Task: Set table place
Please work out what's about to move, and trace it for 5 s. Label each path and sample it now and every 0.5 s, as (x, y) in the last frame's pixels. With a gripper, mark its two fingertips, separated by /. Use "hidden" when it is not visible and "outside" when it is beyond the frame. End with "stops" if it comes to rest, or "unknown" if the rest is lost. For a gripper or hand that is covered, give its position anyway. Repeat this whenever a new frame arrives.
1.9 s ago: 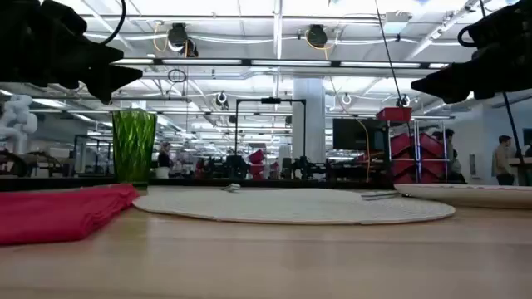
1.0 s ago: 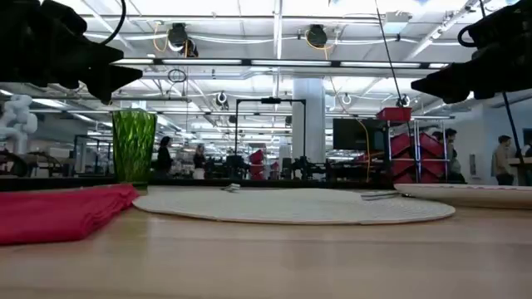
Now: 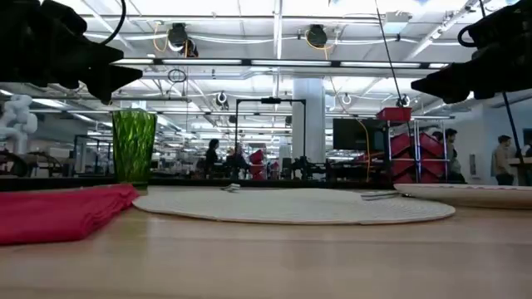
left gripper: (143, 73)/(124, 54) (143, 57)/(126, 35) (142, 41)/(128, 16) outside outside outside outside outside outside (133, 32)/(126, 1) (135, 30)/(127, 1)
right gripper: (411, 86)/(426, 77) (410, 76)/(425, 64) (409, 67)/(424, 50) outside outside outside outside outside (426, 24)/(447, 37) (398, 76)/(417, 95) (397, 116)/(420, 127)

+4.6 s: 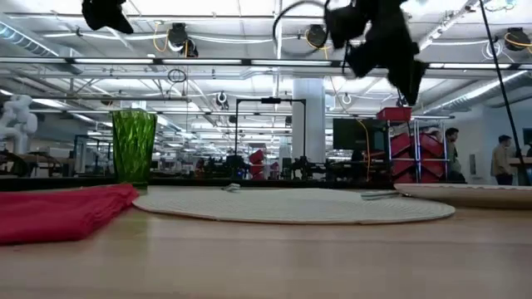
white patterned plate: (490, 196) (490, 196) (490, 196) (492, 195) (499, 191) (506, 188) (481, 178) (395, 154) (296, 132) (277, 165) (284, 182)
left gripper: (133, 32)/(126, 1) (135, 29)/(127, 1) (137, 26)/(128, 0) (139, 23)/(129, 0) (140, 24)/(130, 0) (140, 24)/(130, 0) (141, 24)/(130, 0) (141, 24)/(131, 0) (142, 25)/(132, 0) (140, 26)/(130, 0) (137, 30)/(128, 0)
right gripper: (392, 86)/(411, 106) (398, 123)/(422, 132) (403, 160)/(432, 159) (412, 189)/(443, 179) (434, 187)/(456, 176) (455, 185)/(470, 174) (447, 173)/(457, 161) (393, 157)/(398, 147) (340, 141)/(341, 131) (327, 169)/(321, 159) (330, 183)/(325, 173)

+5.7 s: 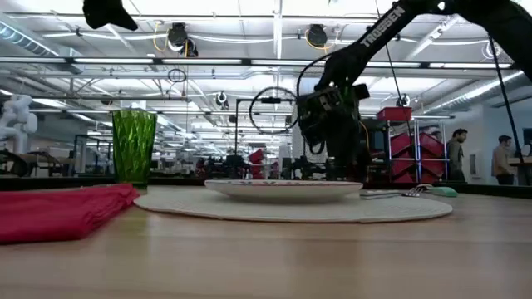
left gripper: (137, 29)/(128, 0) (139, 32)/(135, 2) (131, 59)/(128, 37) (123, 76)/(118, 66) (134, 119)/(128, 114) (130, 162)/(102, 154) (131, 186)/(110, 188) (134, 189)/(109, 190) (132, 190)/(106, 191) (127, 190)/(109, 192) (115, 183)/(106, 186)
right gripper: (359, 188)/(339, 171) (359, 90)/(348, 96) (339, 65)/(319, 66) (348, 56)/(330, 52) (346, 15)/(325, 16) (349, 8)/(331, 7) (347, 7)/(329, 5) (346, 6)/(327, 4) stops

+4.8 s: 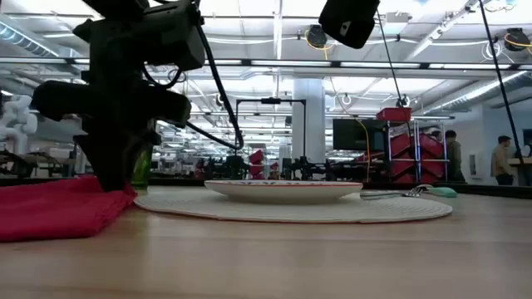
red cloth napkin: (47, 208) (40, 201) (42, 177) (49, 151) (107, 137) (144, 118) (113, 134) (67, 158) (22, 183) (19, 184) (27, 179)
left gripper: (122, 189)/(114, 192) (103, 174)/(95, 178) (88, 127)/(79, 131) (72, 84)/(65, 88) (123, 62)/(118, 64) (158, 48)/(154, 51) (119, 66)/(117, 68) (65, 91)/(64, 92) (11, 115)/(11, 116) (14, 102)/(0, 98) (32, 80)/(0, 71)
right gripper: (343, 3)/(324, 2) (343, 3)/(324, 2) (337, 10)/(318, 16) (332, 12)/(313, 20) (329, 12)/(311, 19) (328, 12)/(309, 20) (327, 14)/(308, 22) (326, 17)/(307, 24) (324, 19)/(306, 27) (326, 22)/(308, 29) (327, 25)/(311, 32)

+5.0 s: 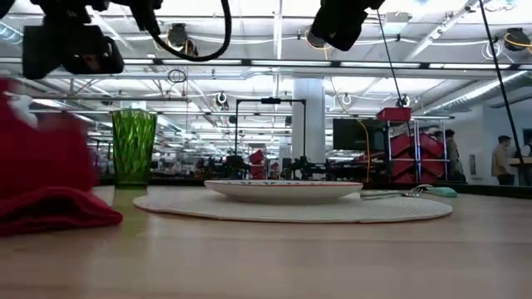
red cloth napkin: (27, 179) (40, 199) (40, 199) (41, 199) (47, 199) (54, 198) (76, 171) (71, 121) (158, 112) (98, 183) (97, 185)
left gripper: (32, 80)/(0, 71) (37, 100)/(4, 81) (65, 114)/(24, 101) (83, 149)/(38, 143) (80, 162)/(49, 159) (77, 174)/(61, 175) (82, 142)/(73, 145) (103, 91)/(99, 95) (164, 80)/(172, 78) (108, 166)/(116, 165) (104, 171)/(112, 171)
right gripper: (327, 25)/(311, 32) (325, 24)/(309, 30) (313, 18)/(295, 19) (307, 6)/(290, 7) (314, 3)/(296, 4) (321, 1)/(303, 1) (322, 0)/(305, 3) (320, 19)/(313, 21) (332, 47)/(326, 44) (327, 56)/(322, 53) (327, 56)/(321, 53)

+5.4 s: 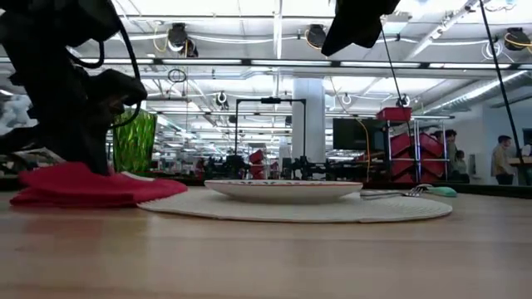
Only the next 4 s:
left gripper: (101, 175)/(109, 175) (95, 176)/(112, 176) (95, 165)/(118, 165) (119, 126)/(134, 117) (130, 151)/(136, 149) (124, 178)/(129, 177) (143, 153)/(148, 153) (140, 106)/(145, 105) (97, 137)/(104, 135)
right gripper: (327, 56)/(321, 53) (323, 52)/(317, 49) (320, 51)/(314, 47) (313, 50)/(308, 47) (302, 47)/(297, 42) (301, 47)/(296, 42) (301, 47)/(295, 42) (315, 58)/(310, 54) (322, 64)/(317, 61)

